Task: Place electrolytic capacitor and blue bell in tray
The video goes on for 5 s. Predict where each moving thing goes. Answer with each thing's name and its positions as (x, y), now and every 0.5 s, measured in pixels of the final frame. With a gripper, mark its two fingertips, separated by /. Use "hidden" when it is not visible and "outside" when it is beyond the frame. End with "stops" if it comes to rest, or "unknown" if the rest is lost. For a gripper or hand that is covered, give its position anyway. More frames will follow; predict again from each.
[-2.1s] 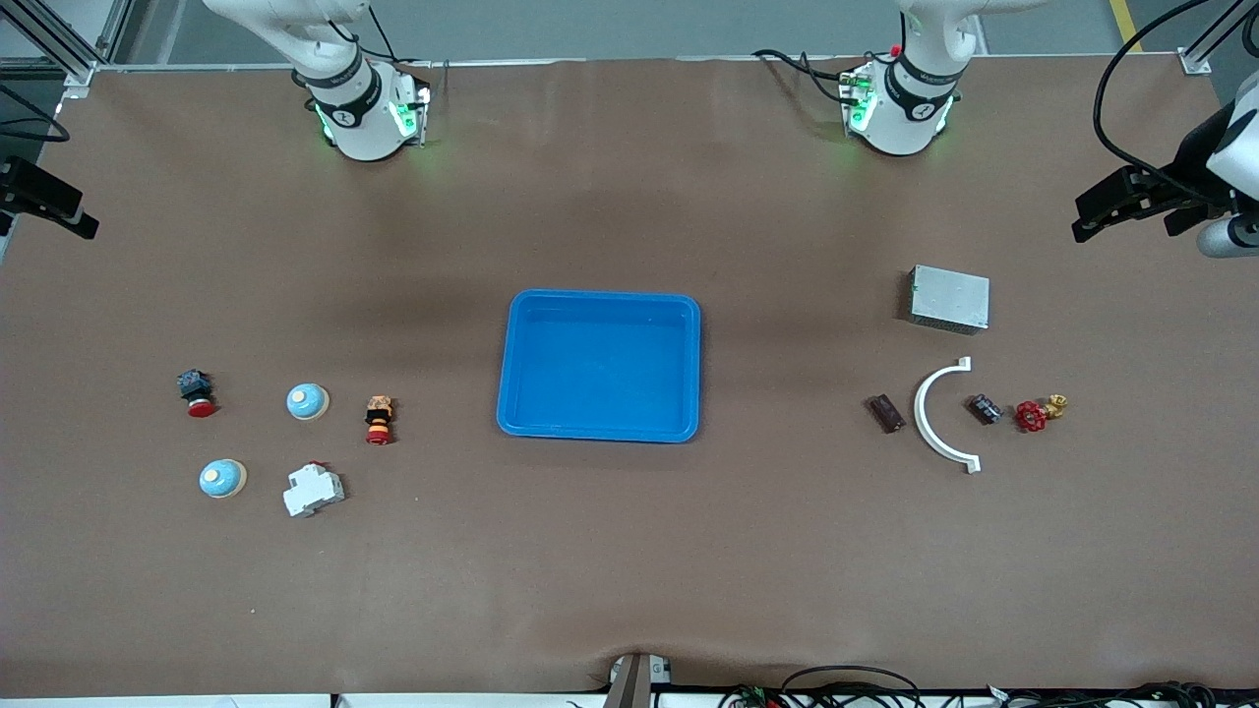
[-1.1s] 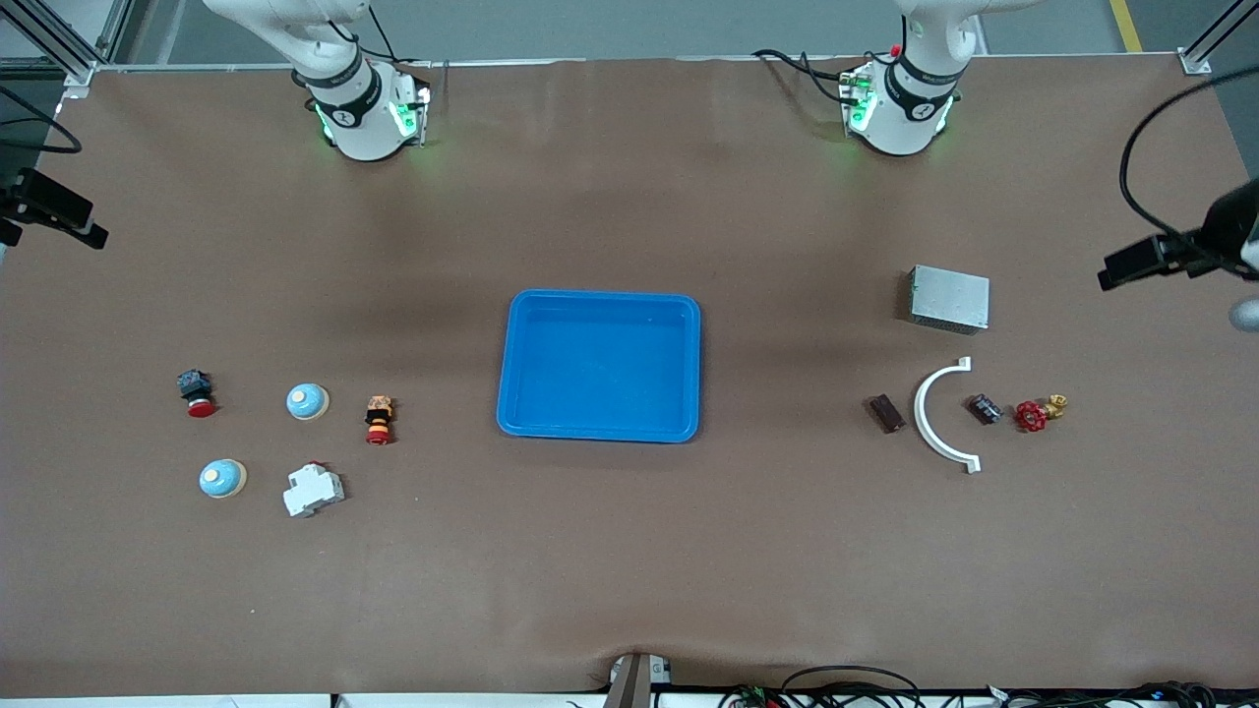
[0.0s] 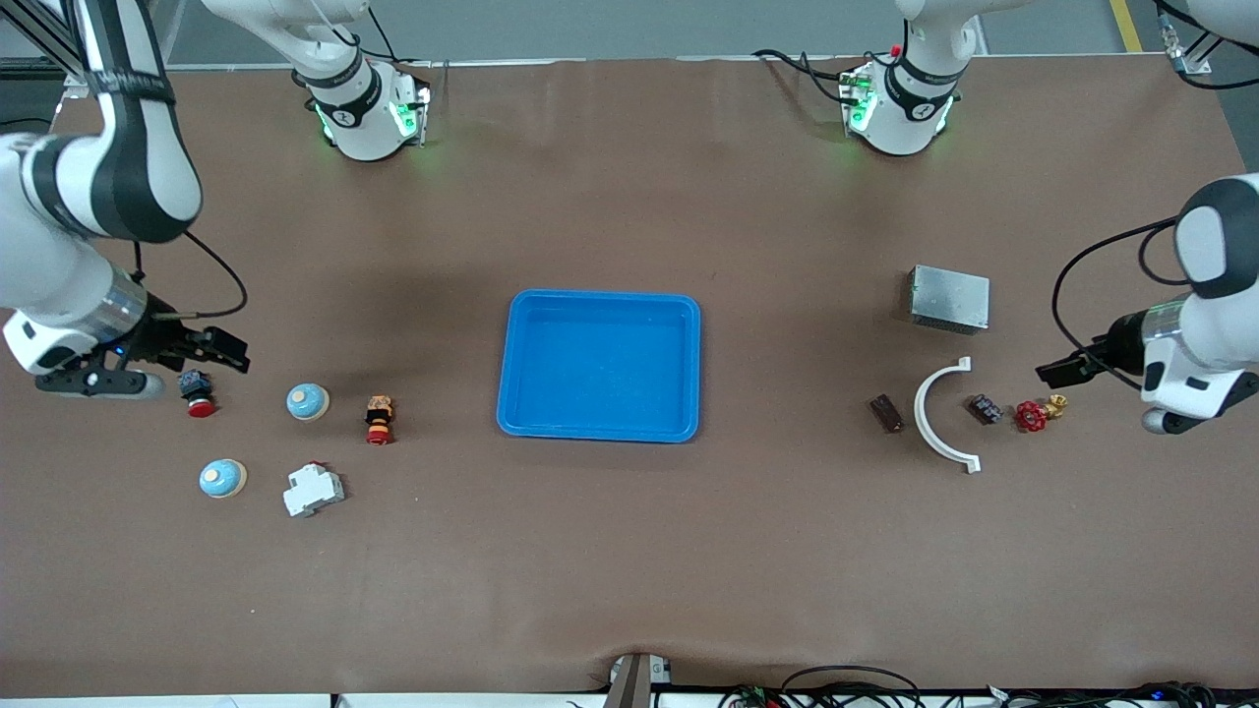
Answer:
blue bell: (307, 401) (307, 401) (307, 401) (307, 401) (307, 401) (307, 401) (318, 392) (355, 363) (473, 325) (526, 333) (552, 342)
black electrolytic capacitor: (984, 409) (984, 409) (984, 409) (984, 409) (984, 409) (985, 408) (955, 404) (849, 395) (735, 372) (680, 366) (656, 364)
robot's left gripper: (1043, 374)/(1095, 345) (1004, 396)/(1047, 364) (981, 397)/(1020, 367) (976, 404)/(1010, 377) (975, 408)/(1003, 386) (978, 404)/(991, 393) (961, 408)/(975, 396) (845, 397)/(860, 385) (729, 371)/(743, 357) (670, 363)/(682, 349) (652, 358)/(664, 345)
robot's right gripper: (183, 365)/(244, 366) (227, 395)/(281, 397) (251, 396)/(303, 398) (265, 398)/(315, 400) (273, 402)/(322, 403) (286, 402)/(324, 404) (293, 400)/(326, 400) (327, 362)/(364, 368) (460, 315)/(495, 329) (511, 325)/(543, 339) (540, 334)/(569, 348)

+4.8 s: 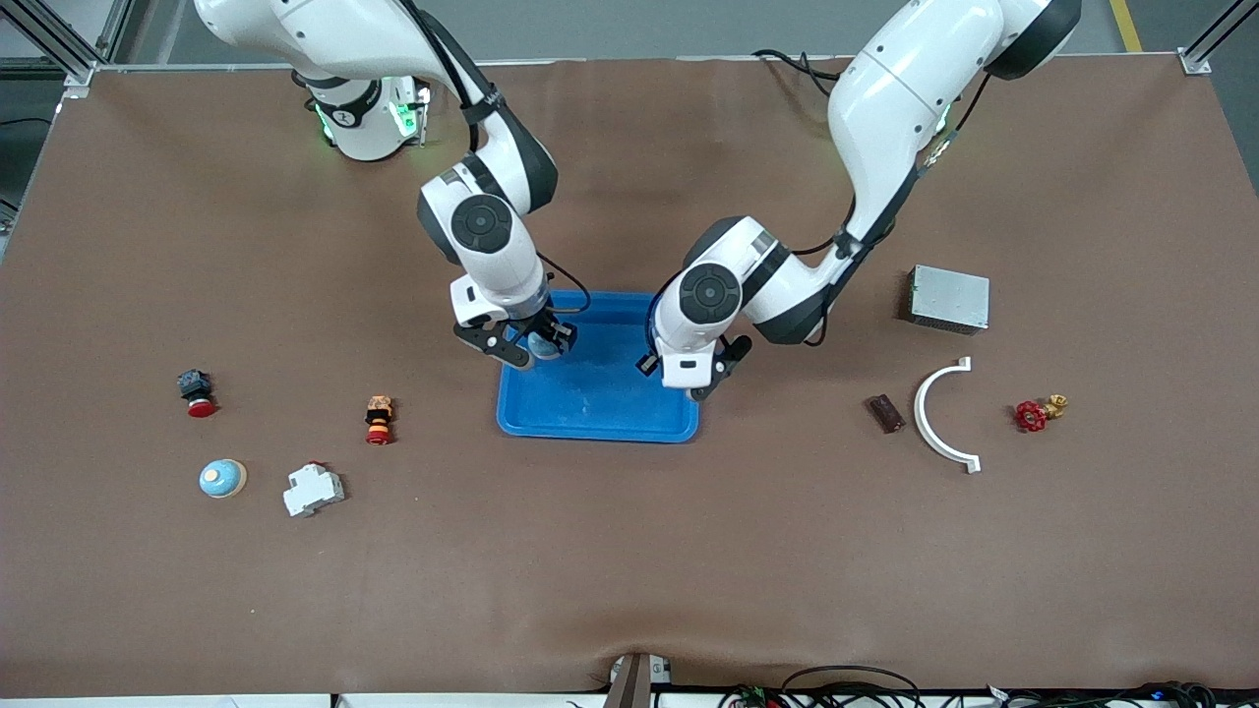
dark brown electrolytic capacitor: (885, 413) (885, 413) (885, 413) hidden (885, 413) (885, 413) (885, 413) (854, 411) (778, 405) (687, 391) (674, 392)
robot's left gripper: (655, 358)/(667, 344) (651, 362)/(666, 345) (676, 403)/(708, 361) (797, 439)/(827, 392) (888, 431)/(923, 390) (884, 440)/(916, 401) (877, 432)/(892, 414) (855, 431)/(866, 418) (766, 414)/(778, 402) (686, 394)/(698, 381) (658, 403)/(669, 391)
robot's right gripper: (530, 332)/(560, 346) (543, 335)/(571, 349) (540, 334)/(577, 352) (497, 334)/(546, 350) (366, 391)/(423, 391) (248, 439)/(305, 424) (209, 478)/(263, 454) (191, 492)/(242, 465) (187, 491)/(237, 464) (190, 495)/(231, 472) (195, 496)/(221, 482)

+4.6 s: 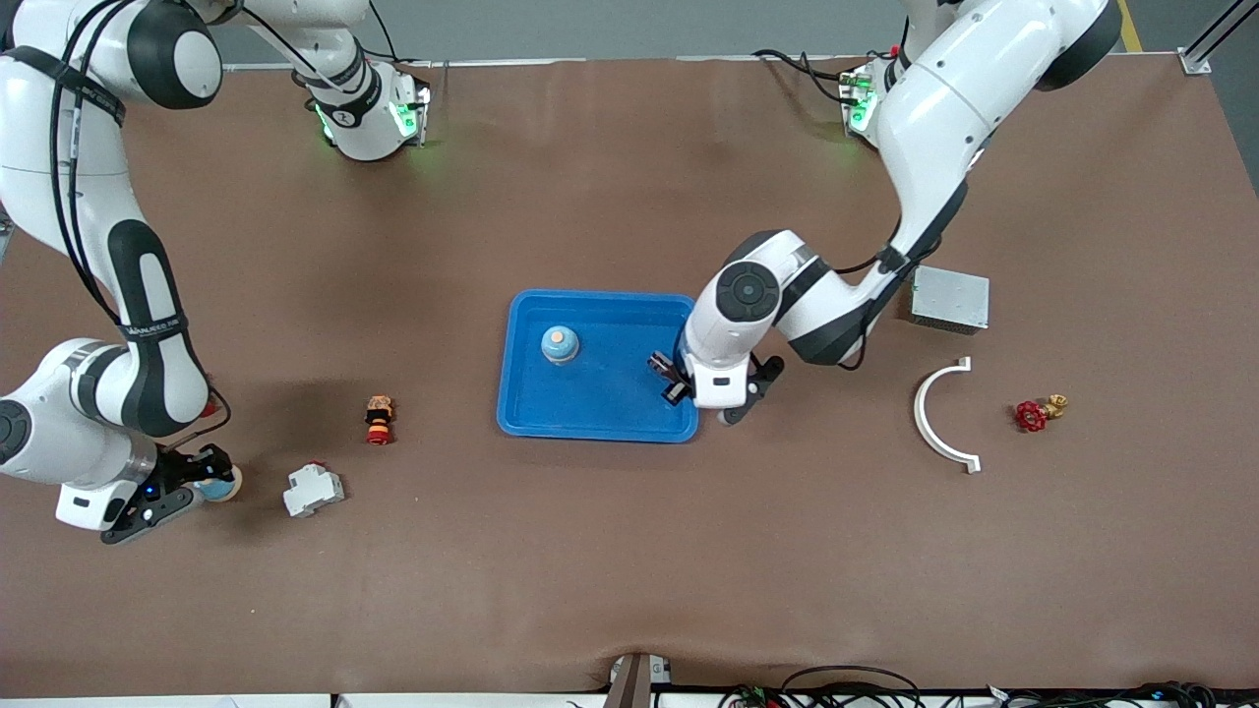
blue bell: (218, 482) (215, 485) (212, 488) (209, 491) (224, 473) (317, 438) (430, 413) (506, 397) (531, 390) (544, 394) (548, 395)
robot's left gripper: (679, 393)/(690, 381) (659, 404)/(669, 392) (661, 418)/(678, 396) (694, 460)/(724, 417) (812, 455)/(856, 411) (960, 422)/(1022, 388) (1059, 387)/(1136, 363) (1111, 323)/(1197, 309) (1092, 265)/(1179, 256) (1082, 250)/(1167, 243) (1080, 247)/(1165, 242)
robot's right gripper: (192, 496)/(228, 476) (195, 496)/(220, 483) (178, 501)/(228, 475) (187, 500)/(221, 481) (202, 482)/(236, 466) (265, 434)/(303, 430) (418, 406)/(455, 413) (489, 388)/(522, 398) (516, 380)/(548, 391) (529, 387)/(560, 399) (531, 387)/(566, 400)

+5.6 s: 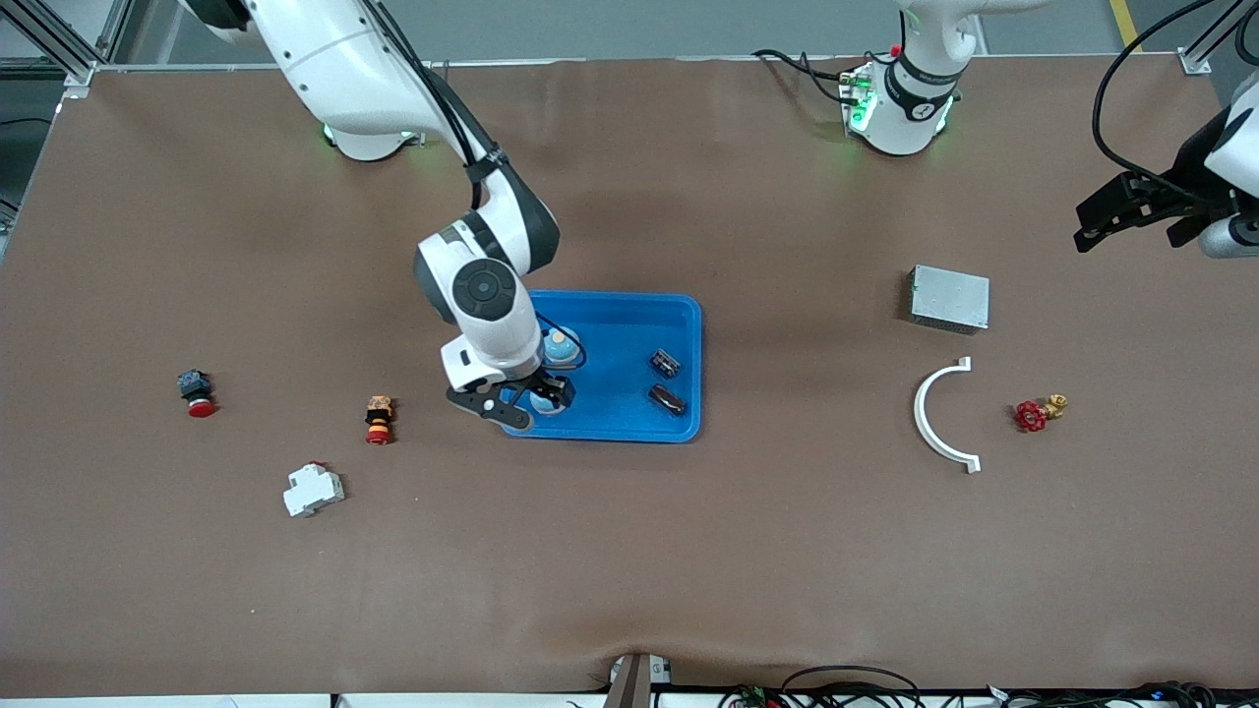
robot's left gripper: (1080, 247)/(1166, 241) (1076, 243)/(1162, 238) (1073, 243)/(1158, 238) (1061, 242)/(1147, 238) (1055, 241)/(1141, 239) (1055, 241)/(1141, 238) (1056, 238)/(1141, 236) (1060, 221)/(1146, 218) stops
robot's right gripper: (507, 383)/(556, 402) (373, 385)/(434, 393) (190, 368)/(260, 367) (55, 337)/(130, 337) (6, 280)/(85, 282) outside/(70, 266) stops

